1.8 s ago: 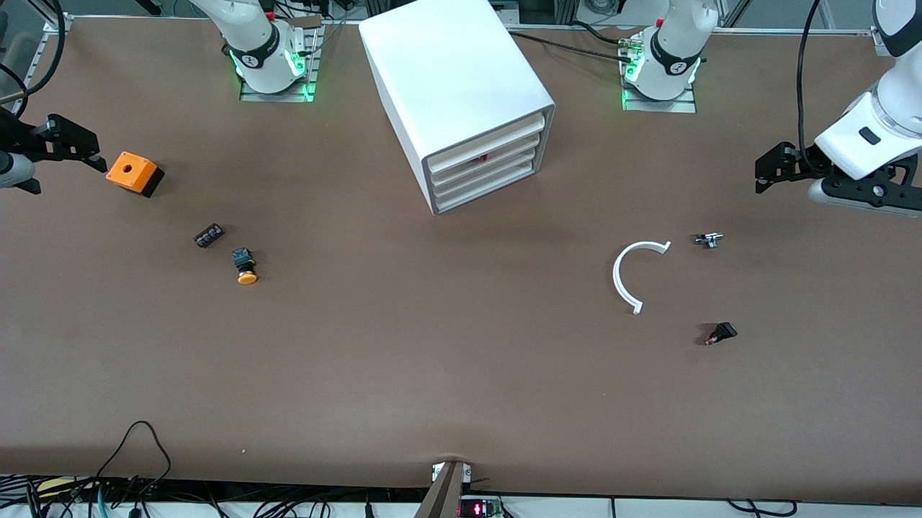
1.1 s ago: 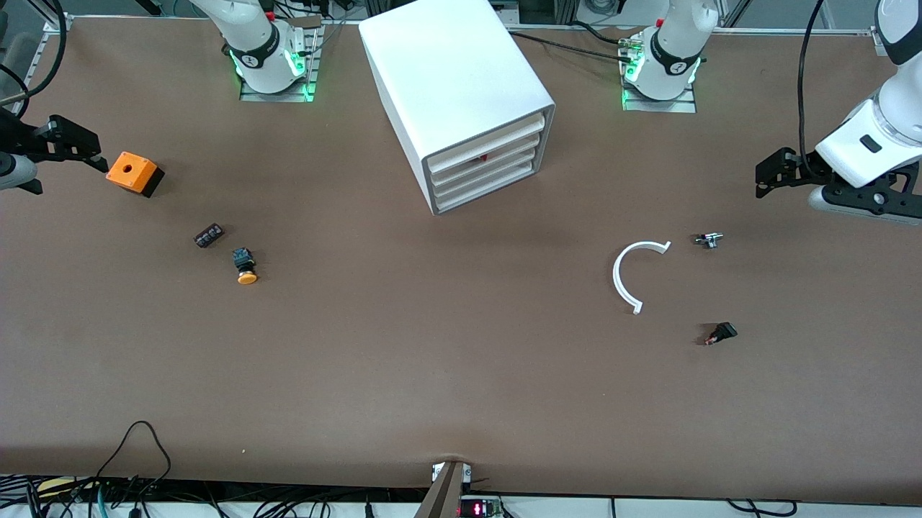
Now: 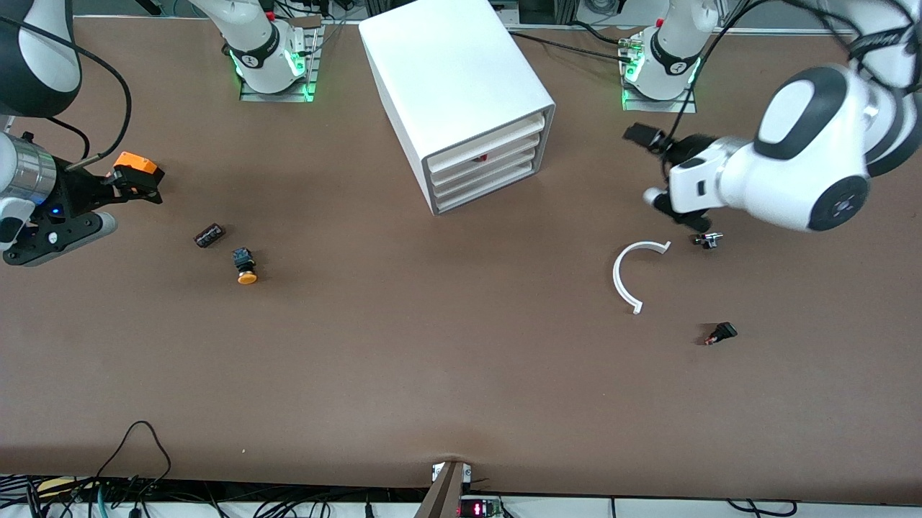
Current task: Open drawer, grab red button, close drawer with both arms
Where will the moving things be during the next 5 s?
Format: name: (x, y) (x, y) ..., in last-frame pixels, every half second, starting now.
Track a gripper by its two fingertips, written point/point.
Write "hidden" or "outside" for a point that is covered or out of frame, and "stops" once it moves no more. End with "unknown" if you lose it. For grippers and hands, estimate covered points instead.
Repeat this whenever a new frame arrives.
white drawer: (465, 109) (465, 109) (465, 109) (465, 109) (465, 109) (465, 109) (465, 109) (470, 119) (480, 138) (487, 153) (494, 167)
red push button: (470, 157) (470, 157) (470, 157) (470, 157) (470, 157) (470, 157) (470, 157) (475, 166) (486, 184) (493, 197) (501, 210)
robot's left gripper: (629, 132)/(663, 153) (551, 170)/(576, 197) (520, 158)/(531, 184) (518, 157)/(522, 178) (506, 157)/(508, 174) (507, 152)/(508, 170) (501, 151)/(501, 156) (504, 159)/(504, 162) (521, 190)/(521, 193) (536, 210)/(537, 214) (545, 205)/(549, 225)
robot's right gripper: (106, 221)/(156, 199) (121, 224)/(170, 201) (181, 253)/(223, 223) (230, 273)/(269, 239) (280, 274)/(313, 232) (323, 263)/(347, 215) (377, 254)/(384, 206) (414, 255)/(415, 209) (435, 244)/(432, 201) (446, 241)/(445, 199) (470, 222)/(469, 180)

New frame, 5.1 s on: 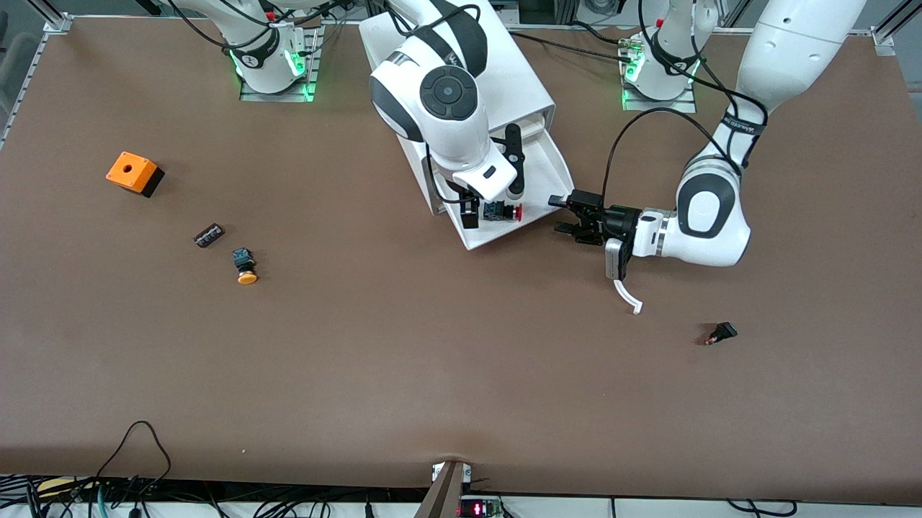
red push button: (501, 211) (503, 211) (503, 211) (503, 211) (503, 213) (503, 214) (502, 217) (501, 220) (422, 281) (374, 305) (333, 304)
robot's left gripper: (549, 202)/(554, 226) (576, 198)/(594, 223) (644, 203)/(677, 232) (706, 206)/(751, 238) (714, 222)/(766, 248) (698, 226)/(755, 242) (690, 228)/(747, 234) (692, 229)/(749, 234) (679, 226)/(734, 230) (620, 262)/(669, 258) (559, 270)/(598, 258)
robot's right gripper: (471, 221)/(470, 180) (483, 221)/(483, 181) (493, 223)/(493, 185) (492, 222)/(494, 185) (492, 226)/(494, 196) (490, 225)/(491, 208) (491, 227)/(492, 211) (486, 230)/(489, 214) (401, 286)/(411, 269) (352, 303)/(367, 289) (282, 307)/(298, 297)

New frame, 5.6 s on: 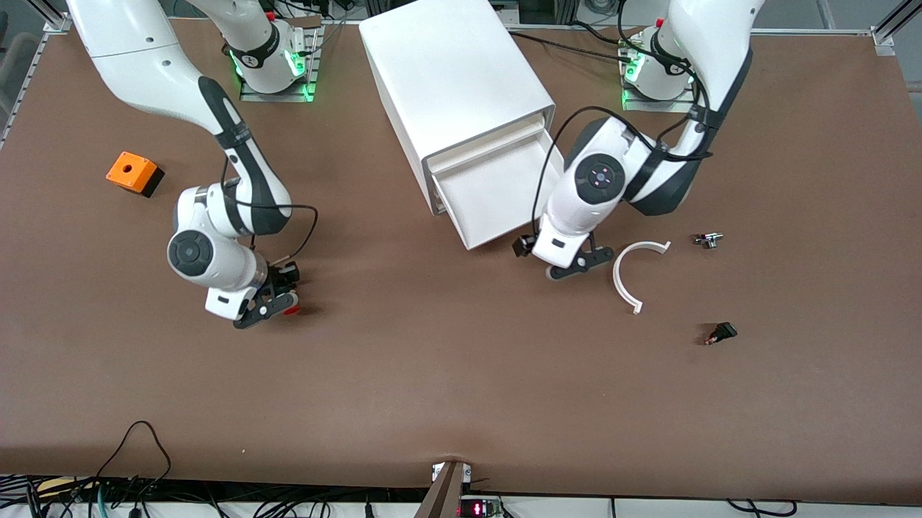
white drawer: (494, 168) (486, 155) (474, 130) (469, 118) (466, 112) stops
red push button: (287, 302) (289, 277) (295, 269) stops
robot's left gripper: (524, 251)/(560, 238) (506, 227)/(542, 215) (494, 204)/(530, 193) (490, 190)/(526, 178) (486, 180)/(522, 169) (484, 178)/(520, 167) (484, 178)/(520, 167) (521, 198)/(563, 188) (600, 228)/(647, 230) (680, 235)/(734, 242) (749, 212)/(806, 216)
robot's right gripper: (274, 291)/(290, 284) (275, 266)/(291, 260) (282, 261)/(302, 253) (259, 269)/(296, 253) (229, 261)/(272, 242) (198, 264)/(246, 245) (159, 265)/(210, 249) (134, 256)/(186, 242) (114, 255)/(168, 243) (71, 215)/(126, 207) (53, 212)/(109, 199)

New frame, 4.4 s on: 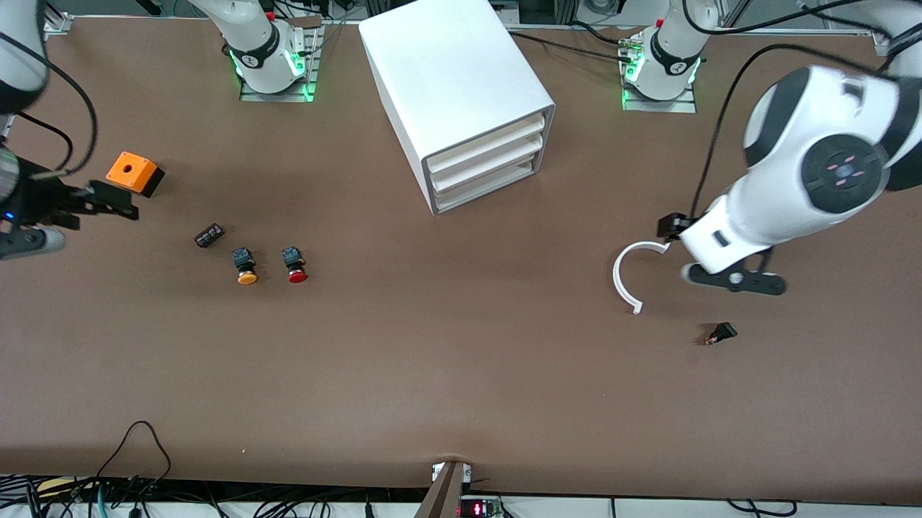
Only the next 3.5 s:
robot's left gripper: (670, 236)/(723, 244) (739, 215)/(796, 219) (752, 191)/(809, 200) (751, 198)/(808, 207) stops
robot's right gripper: (80, 223)/(134, 214) (53, 211)/(109, 199) (38, 210)/(96, 196) (35, 209)/(93, 193) (41, 217)/(98, 200) stops

